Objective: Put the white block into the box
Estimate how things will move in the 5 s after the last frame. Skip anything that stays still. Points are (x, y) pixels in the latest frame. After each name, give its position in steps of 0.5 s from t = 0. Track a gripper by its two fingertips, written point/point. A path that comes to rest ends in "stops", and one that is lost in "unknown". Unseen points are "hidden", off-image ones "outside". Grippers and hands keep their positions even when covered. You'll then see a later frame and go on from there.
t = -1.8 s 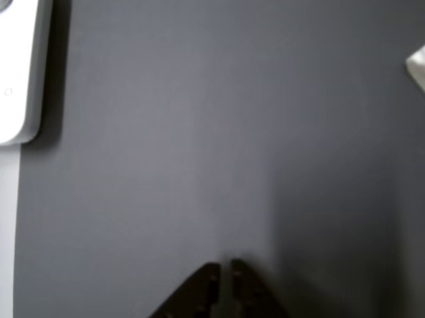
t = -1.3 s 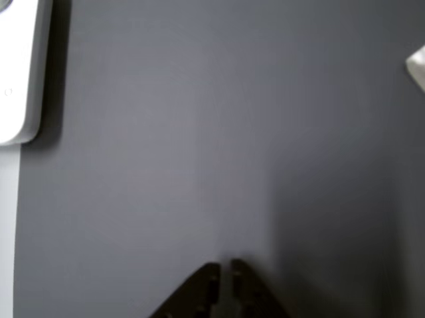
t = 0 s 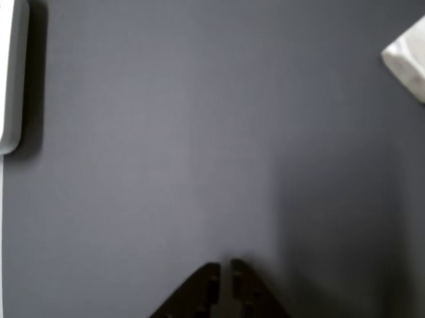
white block: (410, 58) (371, 82) (281, 121) (234, 88) (220, 121) (215, 147) (216, 169) (218, 191) (219, 197) (216, 196) (212, 196)

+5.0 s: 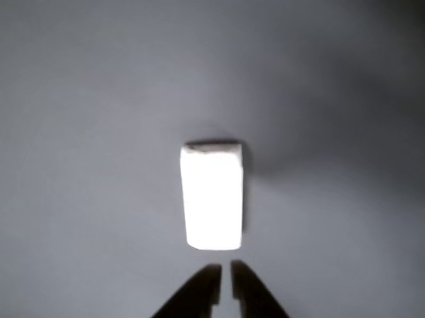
white block: (212, 196) (194, 192) (180, 197) (180, 212) (170, 219) (166, 229) (162, 241) (159, 253) (178, 254) (193, 255) (193, 255)
black gripper: (216, 265)/(235, 261) (157, 261)/(235, 260) (120, 258)/(234, 259) (118, 258)/(234, 259) (103, 260)/(234, 259) (102, 261)/(234, 259) (106, 260)/(234, 259) (109, 260)/(234, 259) (131, 259)/(235, 259) (148, 258)/(236, 259) (148, 258)/(236, 259)

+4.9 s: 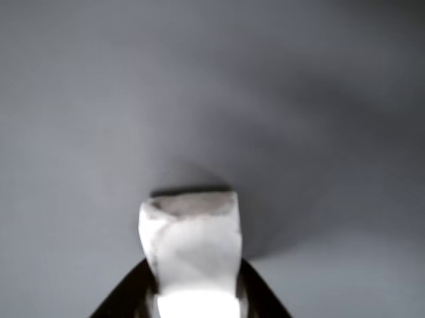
white block: (193, 255) (193, 255) (193, 255) (193, 255) (193, 255) (193, 255) (193, 255) (193, 255) (193, 255) (191, 253) (186, 246)
black gripper: (148, 258)/(236, 259) (148, 258)/(236, 259) (148, 258)/(236, 259) (148, 258)/(236, 259) (148, 258)/(236, 259) (148, 258)/(236, 259) (148, 258)/(236, 259) (148, 258)/(236, 259) (148, 258)/(236, 259) (141, 258)/(235, 259) (122, 259)/(235, 259)

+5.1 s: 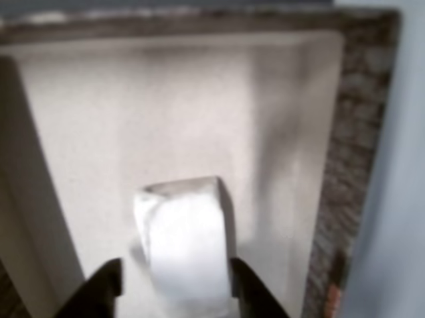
white block: (185, 245) (180, 227) (210, 206) (262, 237) hidden hidden hidden hidden hidden hidden hidden
black gripper: (118, 259)/(234, 259) (86, 264)/(234, 259) (97, 262)/(234, 259) (117, 259)/(234, 259) (156, 257)/(234, 259) (216, 264)/(235, 260) stops

